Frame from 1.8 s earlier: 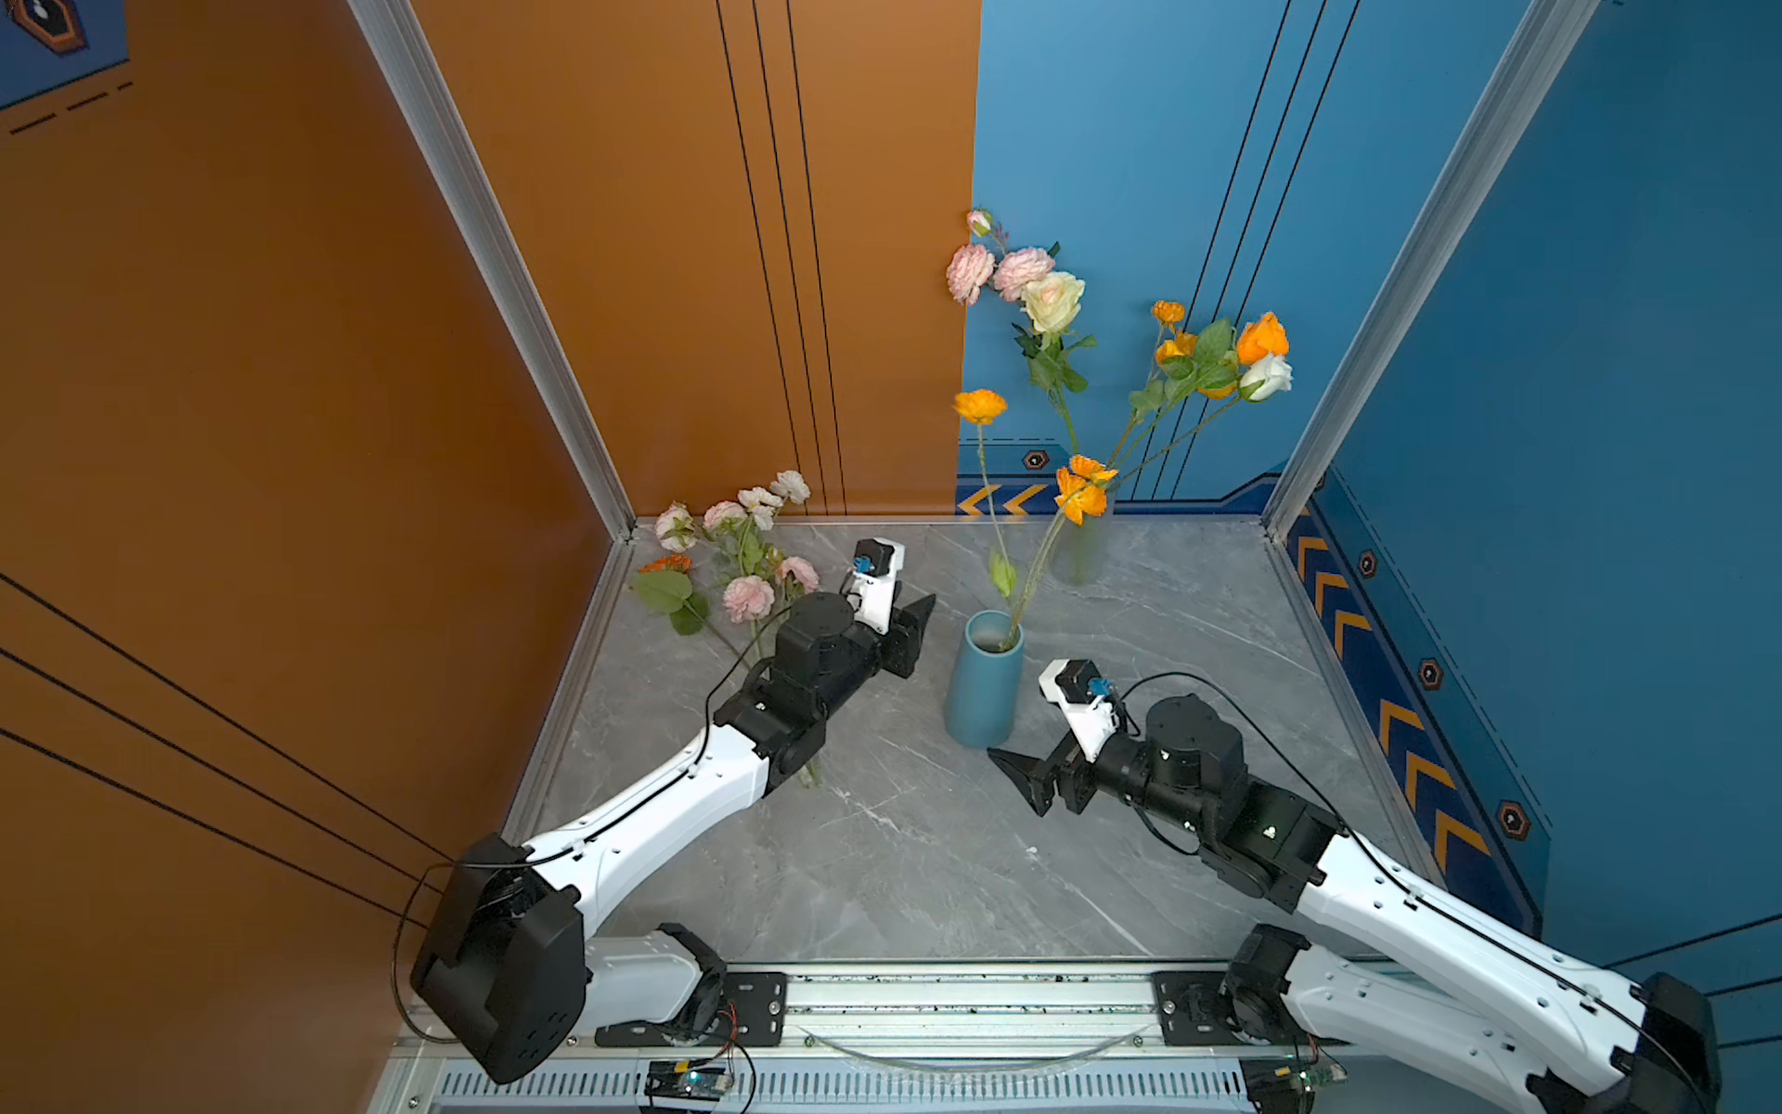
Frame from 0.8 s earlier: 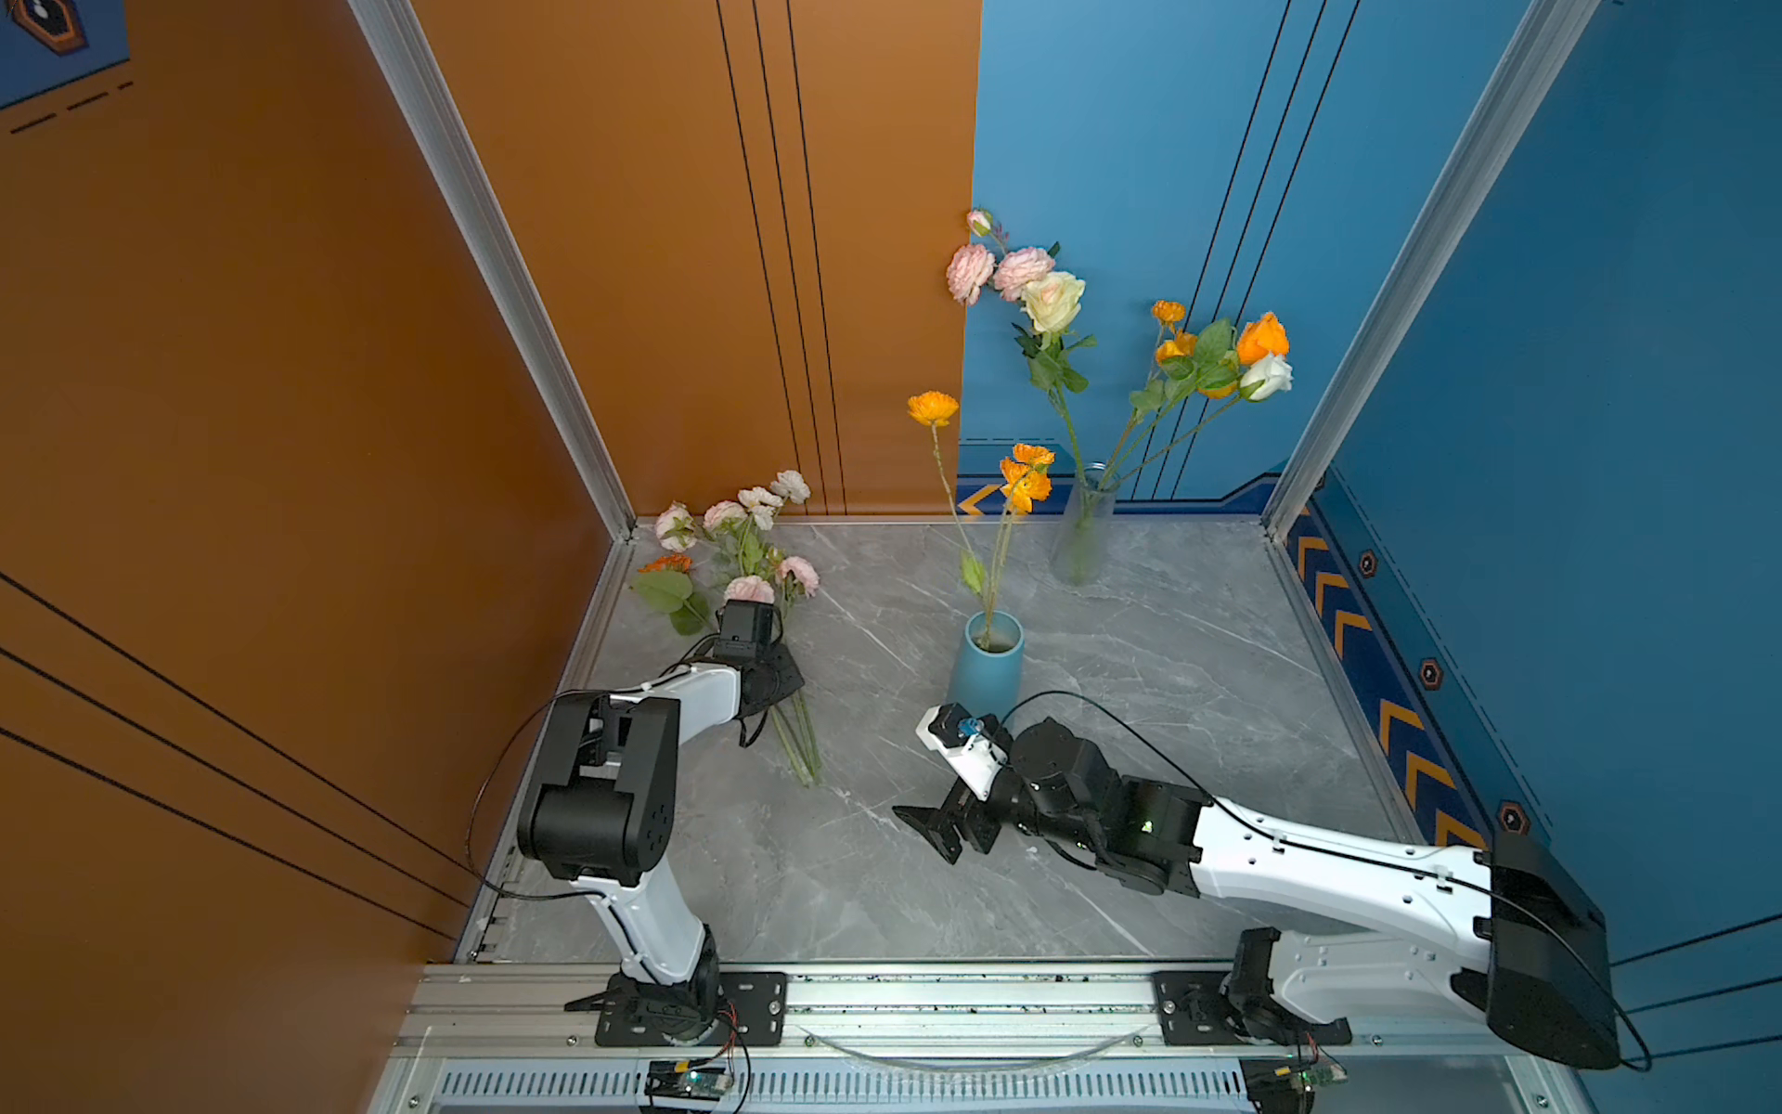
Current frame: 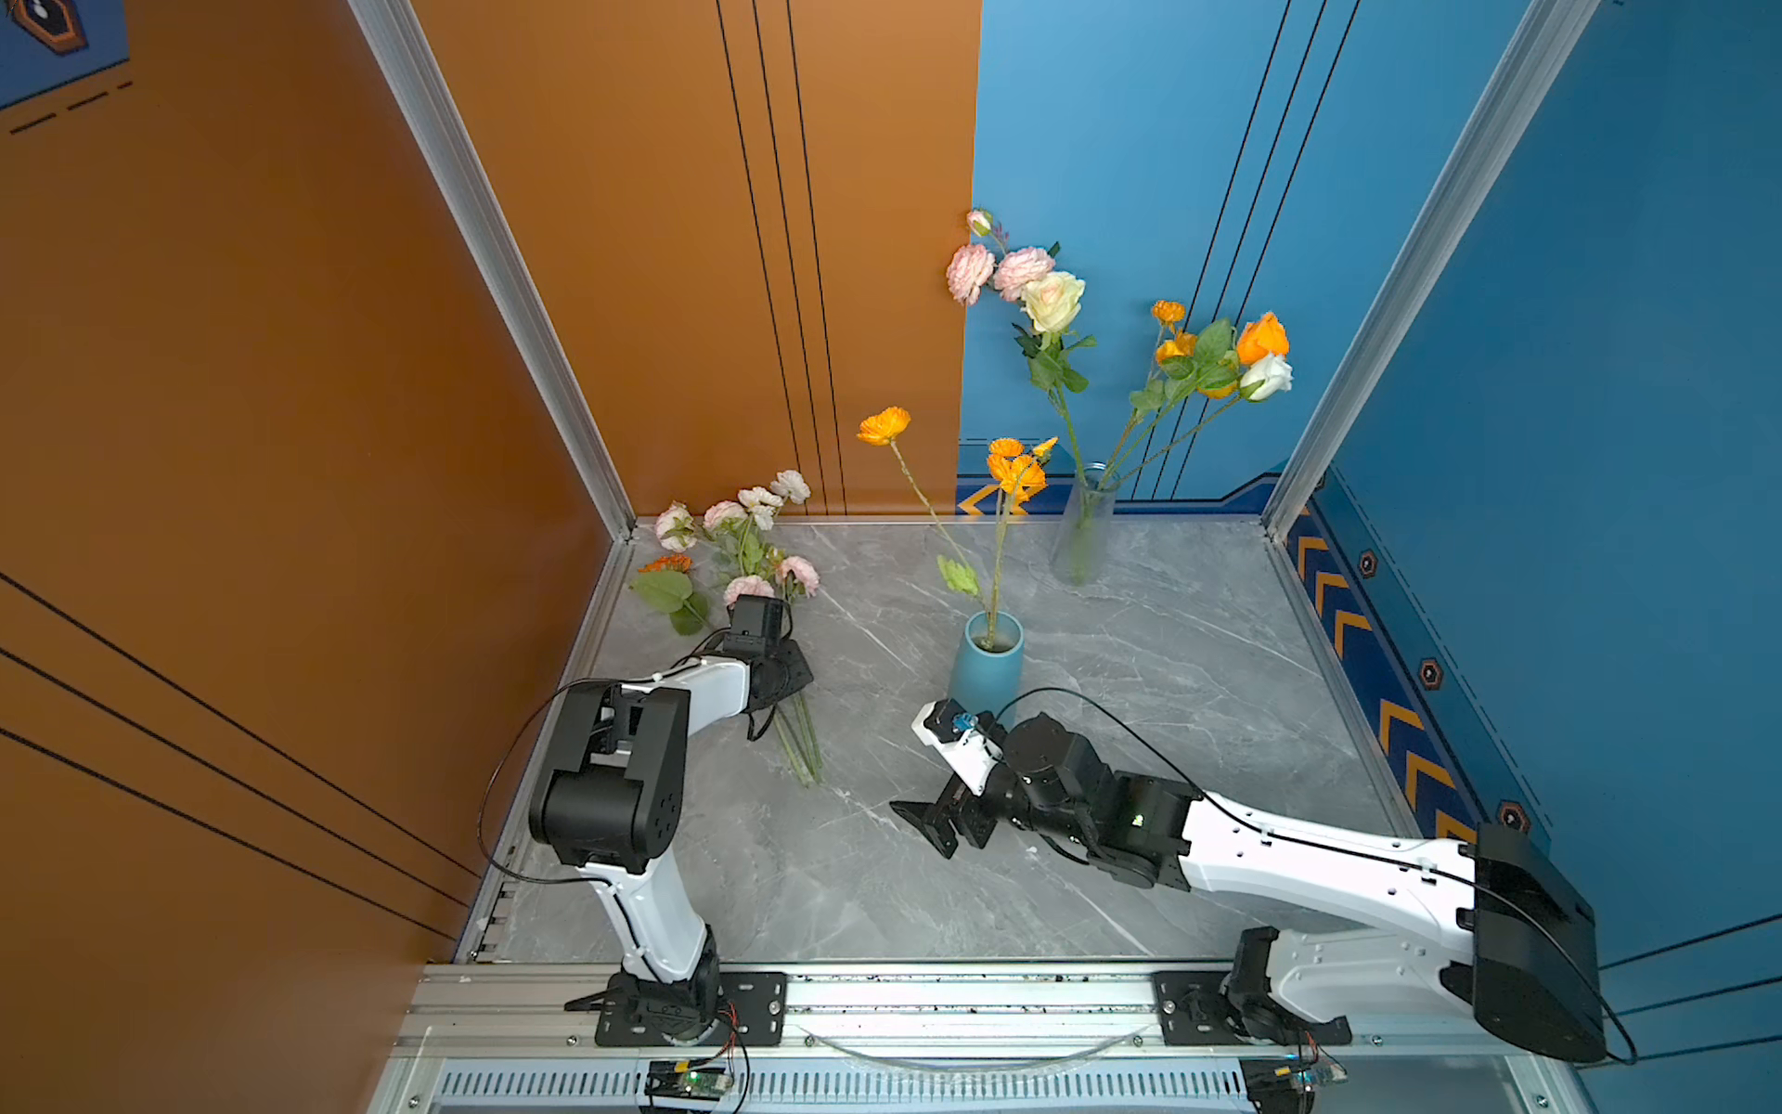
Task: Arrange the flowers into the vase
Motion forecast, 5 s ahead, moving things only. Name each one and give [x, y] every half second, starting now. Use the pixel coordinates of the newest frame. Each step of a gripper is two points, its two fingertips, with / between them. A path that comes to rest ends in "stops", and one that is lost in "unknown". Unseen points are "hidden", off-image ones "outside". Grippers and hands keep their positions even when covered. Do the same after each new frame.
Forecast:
pink peony stem: [771, 624] [767, 611] [771, 583] [811, 493] [916, 428] [1032, 401] [1054, 443] [1076, 485] [1076, 529] [1069, 575] [1066, 593]
robot's left gripper: [782, 680]/[795, 673] [789, 676]/[790, 675] [766, 633]/[767, 632] [793, 589]/[796, 589] [902, 524]/[905, 526] [1006, 495]/[1008, 497] [1054, 538]/[1056, 541] [1037, 563]/[1038, 565] [1031, 593]/[1033, 597] [1020, 603]/[1029, 621] [974, 601]/[998, 640]
robot's right gripper: [893, 805]/[937, 736] [894, 804]/[937, 736] [894, 803]/[938, 735] [947, 725]/[999, 672] [1011, 690]/[1070, 649] [1039, 683]/[1099, 646] [1035, 690]/[1094, 653] stops

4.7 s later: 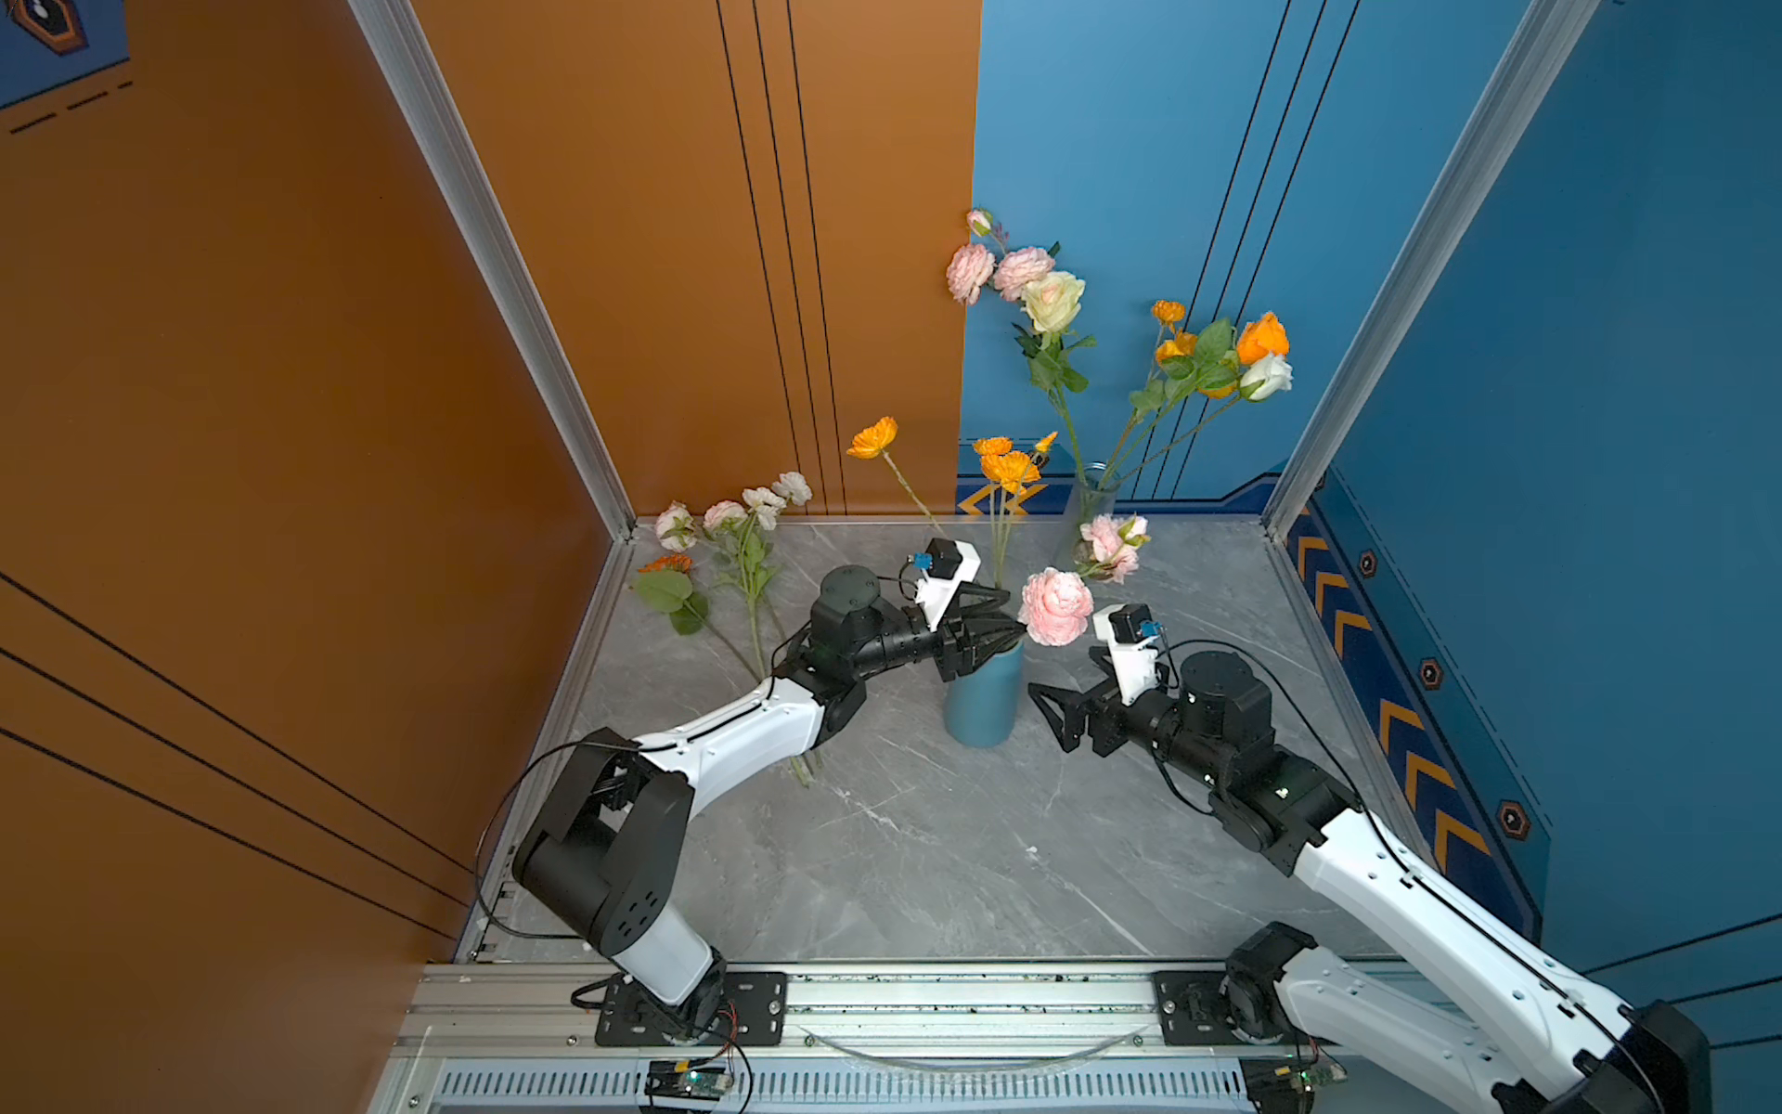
white poppy stem: [763, 574] [763, 574] [763, 574] [763, 574] [763, 574] [761, 573] [752, 564] [762, 522] [822, 434] [883, 345] [897, 335]
robot's left gripper: [1009, 598]/[1025, 627] [920, 594]/[955, 624] [742, 640]/[774, 631] [740, 630]/[762, 623] [745, 625]/[763, 618] [757, 629]/[759, 628] [742, 600]/[744, 599] [748, 596]/[751, 595] [784, 541]/[788, 541] [890, 495]/[893, 496] [891, 459]/[895, 461]
robot's right gripper: [1030, 689]/[1088, 654] [1037, 715]/[1094, 678] [961, 797]/[1008, 740] [919, 778]/[966, 719] [920, 770]/[967, 713] [930, 762]/[976, 707] [936, 763]/[982, 707] [941, 756]/[987, 702] [966, 733]/[1016, 682] [1006, 718]/[1061, 670] [1026, 710]/[1084, 667]

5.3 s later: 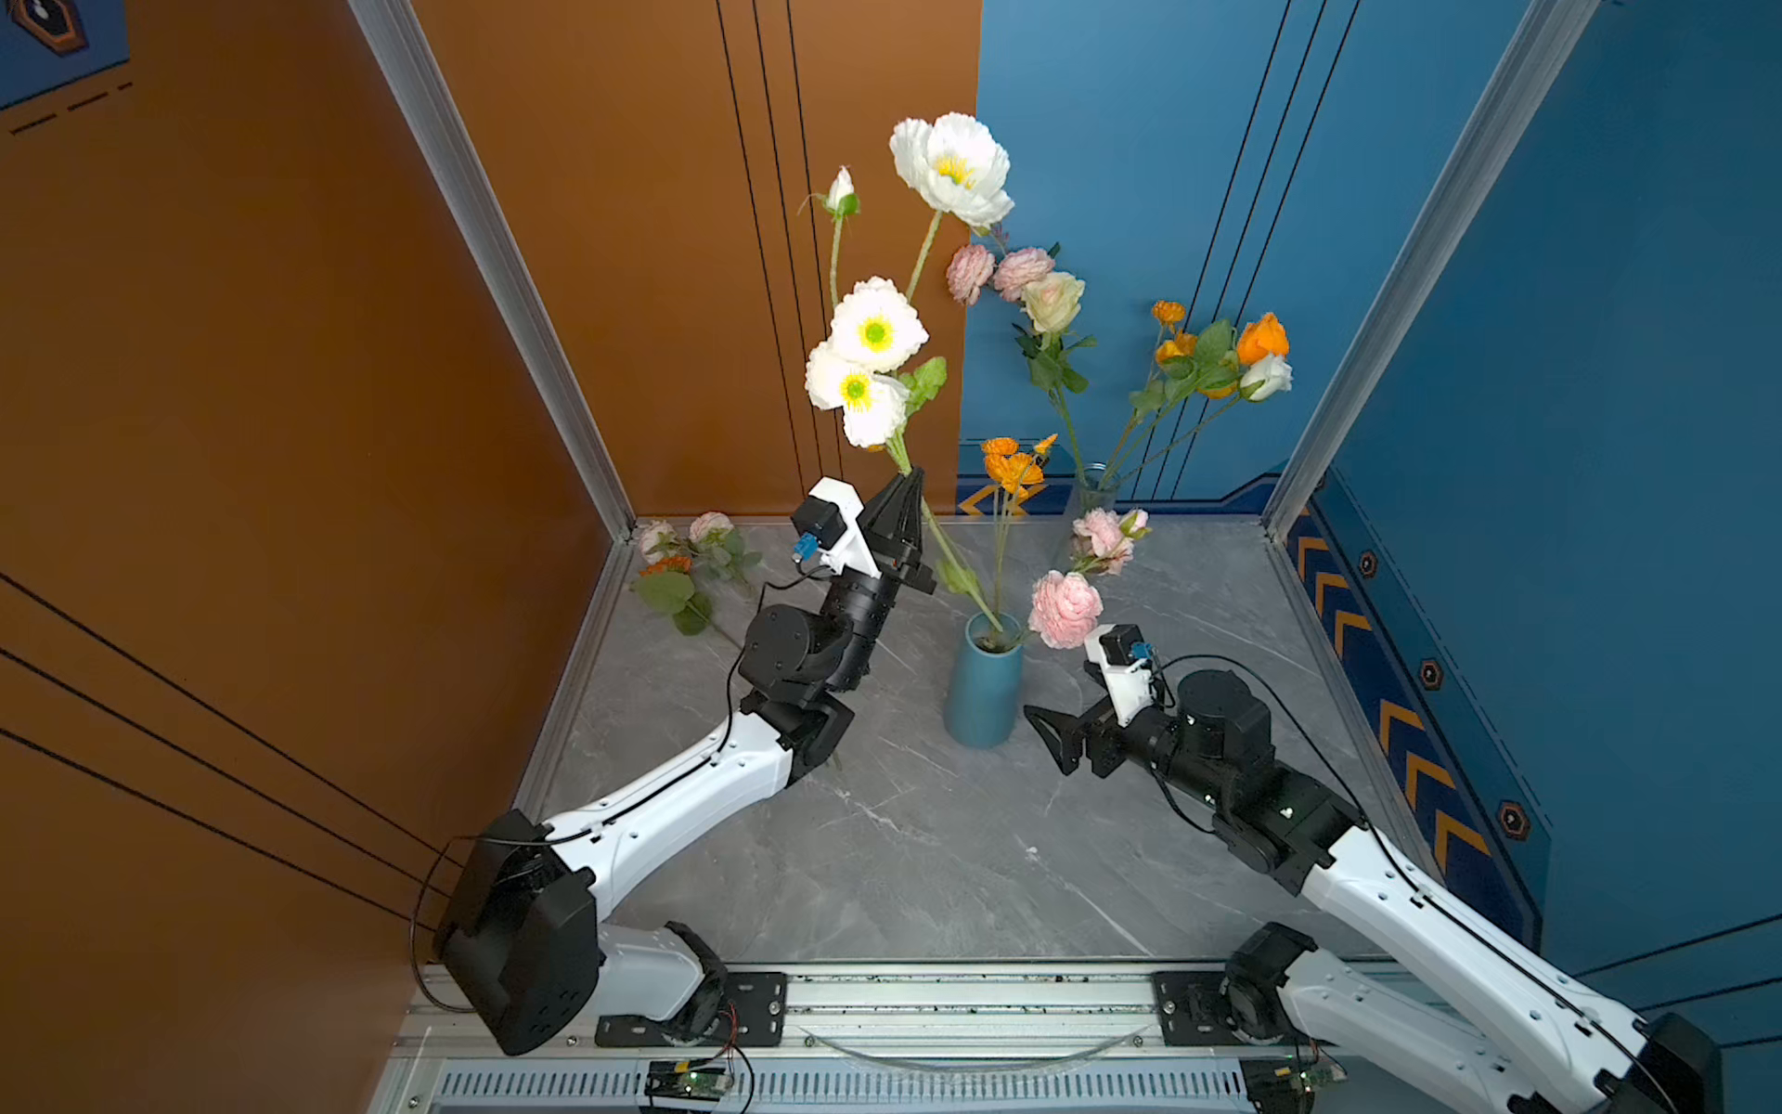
orange poppy stem: [975, 501] [977, 501] [995, 499] [1000, 499] [1006, 500] stops
white poppy stem: [905, 329] [949, 414] [985, 465] [942, 558] [899, 569] [859, 556] [844, 549] stops
robot's left gripper: [913, 468]/[917, 469] [950, 526]/[953, 527] [988, 577]/[991, 579] [977, 596]/[1001, 614] [927, 581]/[980, 616] [864, 624]/[922, 644] [702, 670]/[765, 639] [689, 656]/[719, 631] [702, 645]/[728, 622] [723, 638]/[742, 625] [728, 645]/[730, 644]
robot's right gripper: [1026, 710]/[1083, 668] [1019, 713]/[1074, 671] [1015, 714]/[1070, 671] [1012, 708]/[1067, 667] [1021, 724]/[1075, 681] [992, 786]/[1036, 724] [933, 815]/[974, 742] [904, 807]/[945, 735] [911, 793]/[951, 724] [919, 782]/[960, 716] [951, 773]/[994, 708]

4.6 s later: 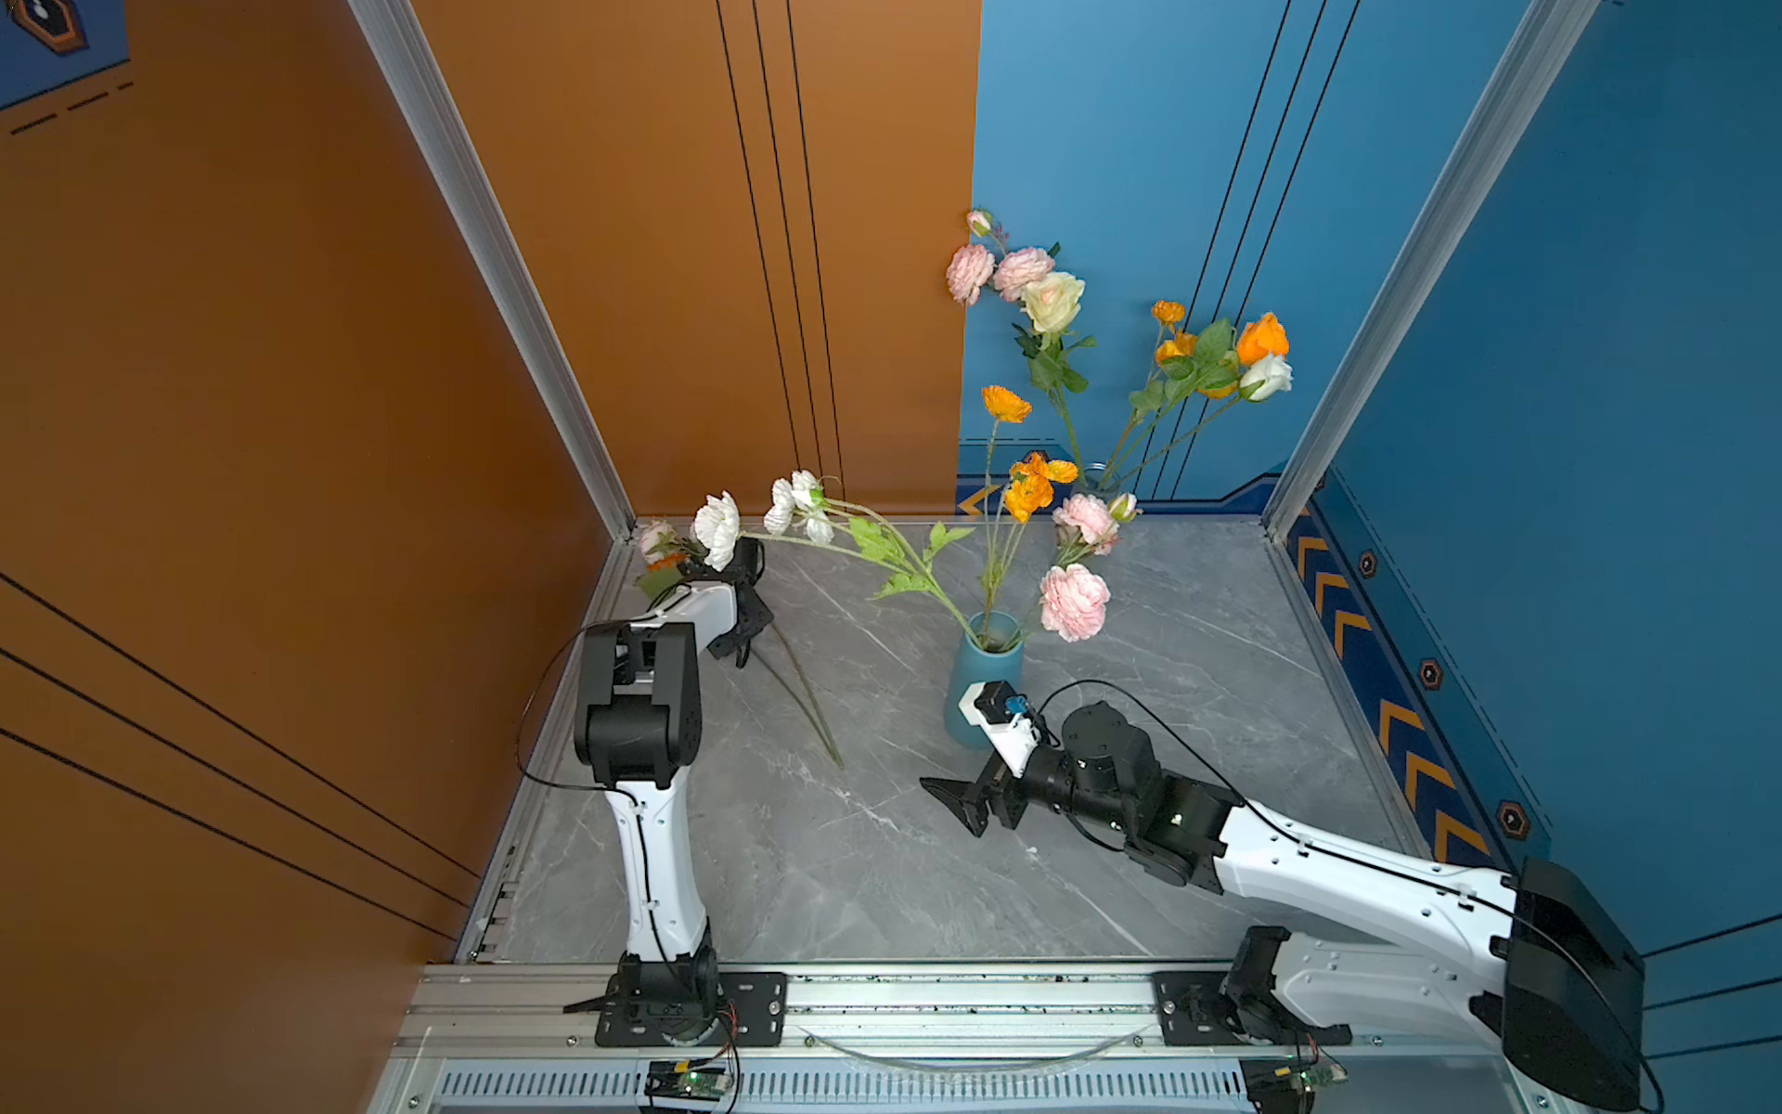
orange sunflower: [691, 607] [688, 604] [606, 583] [621, 460] [760, 340] [997, 365] [1016, 387] [1028, 477] [1022, 551] [1026, 619] [1033, 635]
robot's left gripper: [729, 636]/[738, 629] [719, 637]/[721, 635] [654, 660]/[655, 658] [711, 564]/[713, 563] [852, 495]/[854, 497] [1014, 489]/[1016, 491] [1031, 495]/[1033, 496] [1025, 567]/[1026, 568] [1009, 585]/[1022, 593] [968, 581]/[1032, 622] [938, 624]/[997, 675]
robot's right gripper: [922, 781]/[964, 715] [955, 771]/[999, 707] [957, 768]/[1000, 707] [969, 753]/[1015, 697] [970, 747]/[1016, 691] [981, 740]/[1029, 686] [1004, 724]/[1054, 675] [1002, 729]/[1050, 680] [997, 732]/[1044, 684] [988, 739]/[1034, 690] [980, 741]/[1026, 691]

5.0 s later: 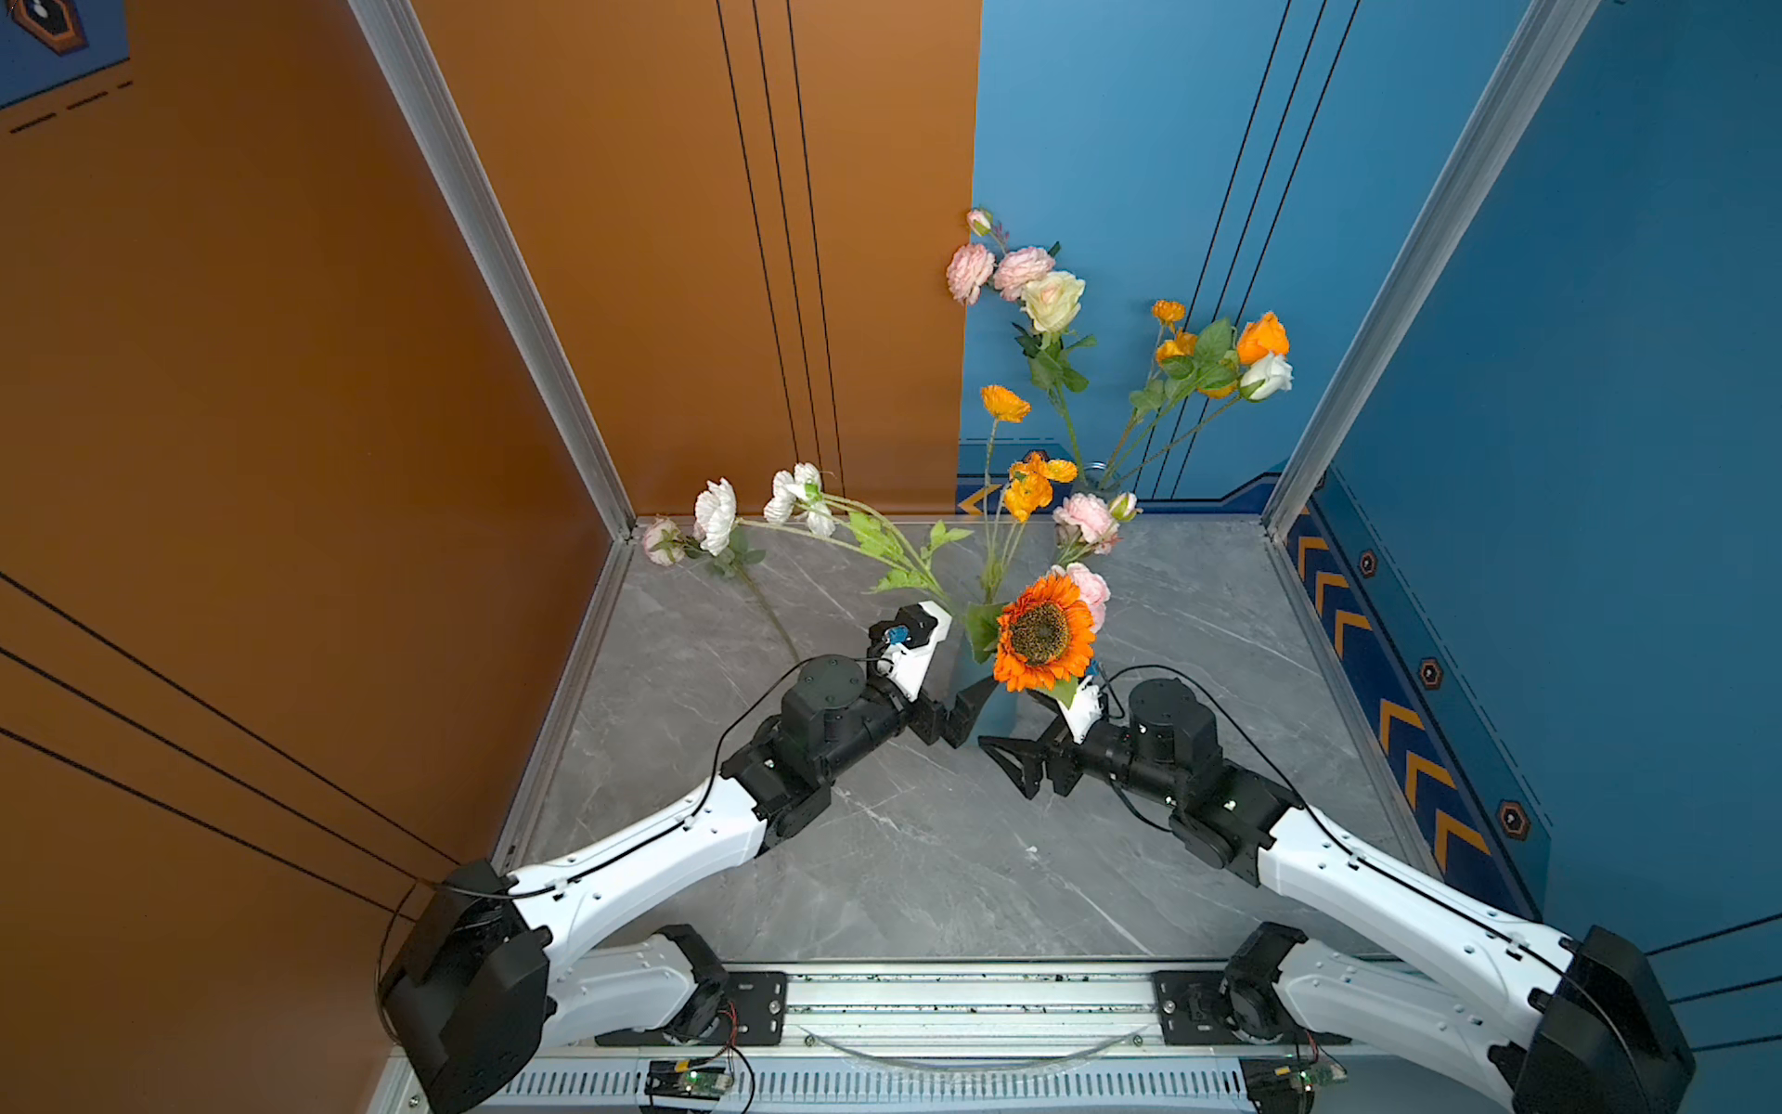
orange sunflower: [1033, 635] [1033, 635] [1033, 635] [1033, 635] [1031, 635] [1030, 633] [1023, 637] [1046, 658] [1059, 663] stops
pale pink leafy peony stem: [718, 574] [718, 574] [718, 574] [718, 574] [718, 574] [718, 574] [723, 571] [697, 573] [639, 516] [624, 437] [499, 363]
robot's left gripper: [938, 624]/[997, 675] [792, 642]/[862, 662] [737, 660]/[783, 638] [745, 614]/[772, 592] [745, 605]/[762, 592] [750, 601]/[763, 590] [761, 592]/[764, 589] [749, 610]/[751, 608] [698, 579]/[700, 578] [742, 567]/[746, 568] [745, 535]/[750, 538]
robot's right gripper: [980, 741]/[1026, 691] [968, 756]/[1012, 702] [935, 795]/[973, 732] [904, 800]/[942, 735] [905, 782]/[944, 722] [908, 769]/[945, 712] [913, 760]/[951, 705] [946, 764]/[987, 707] [995, 781]/[1042, 729] [1028, 785]/[1079, 735] [1032, 785]/[1084, 733]

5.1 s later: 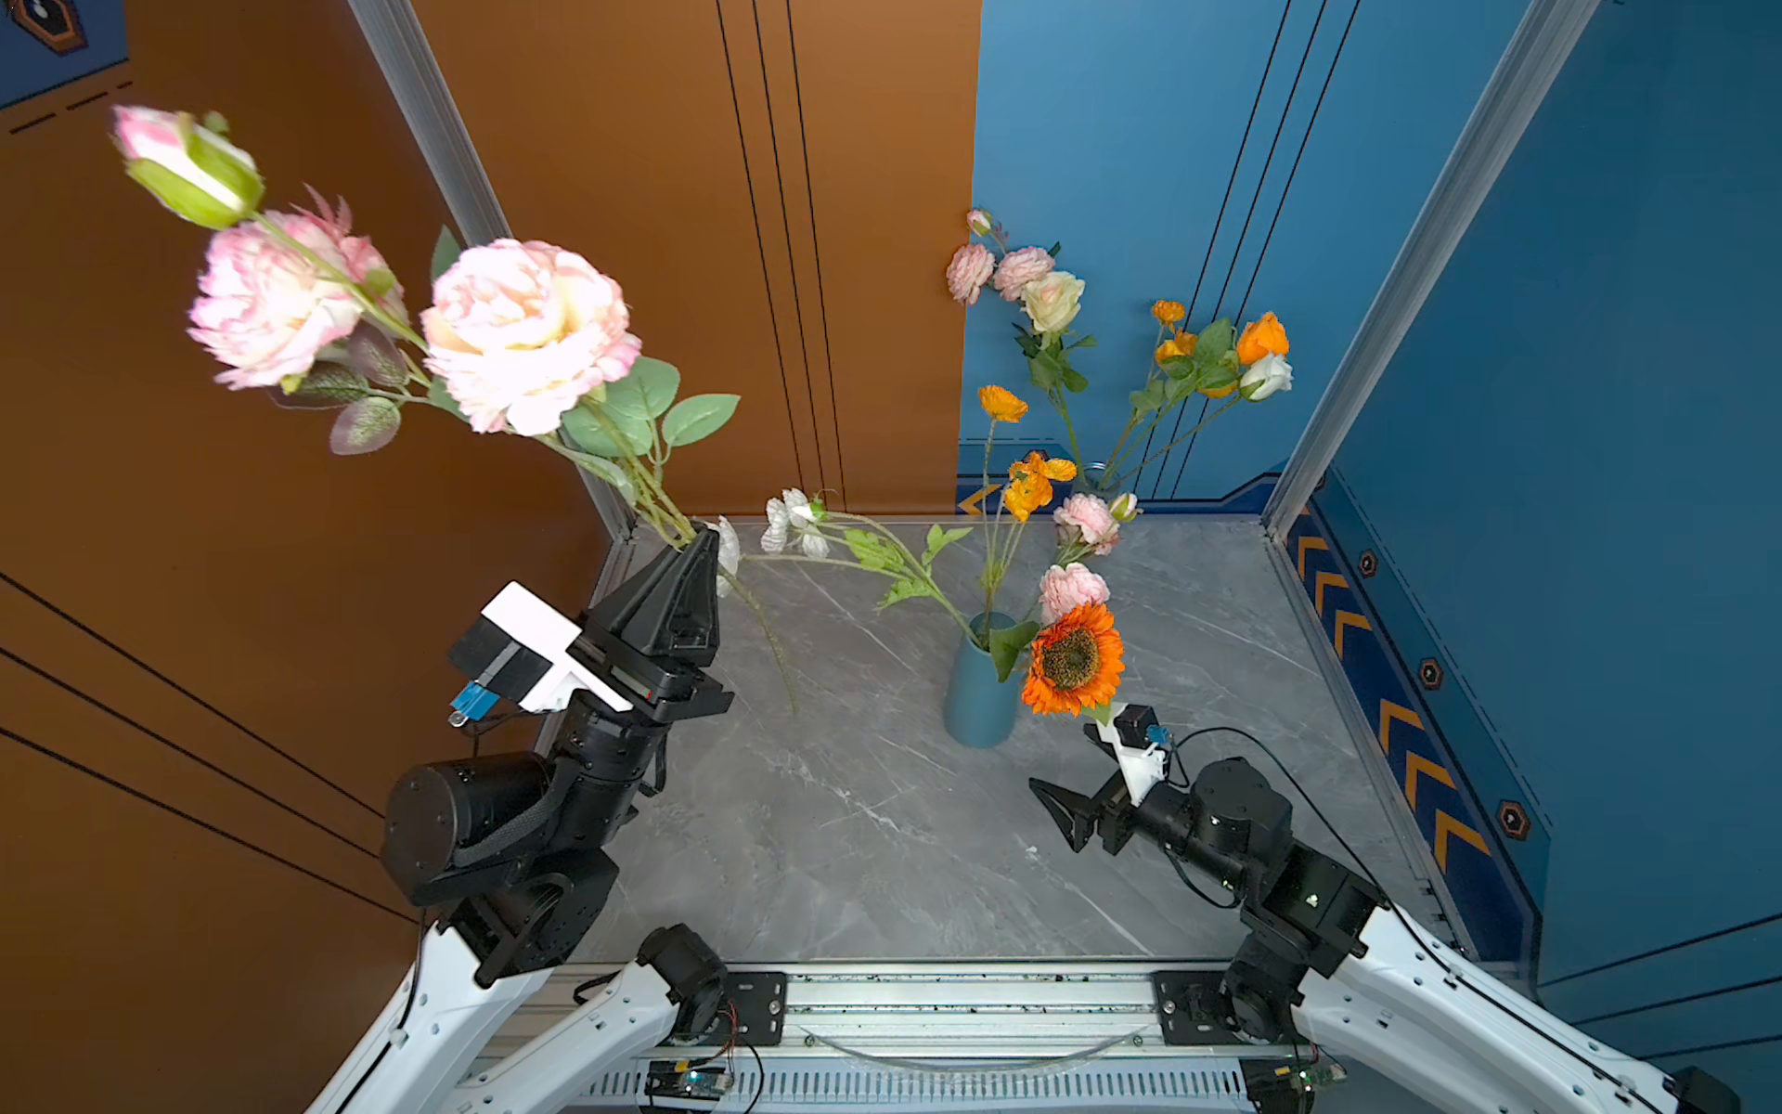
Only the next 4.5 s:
pale pink leafy peony stem: [468, 348] [696, 290] [826, 295] [886, 308] [915, 335] [952, 394] [953, 457] [932, 517] [919, 563] [910, 595]
robot's left gripper: [721, 526]/[726, 528] [855, 480]/[858, 483] [939, 459]/[943, 462] [989, 454]/[993, 457] [989, 455]/[993, 458] [1006, 515]/[1009, 517] [1007, 535]/[1016, 543] [990, 545]/[1024, 575] [965, 581]/[1024, 640] [935, 633]/[991, 699]

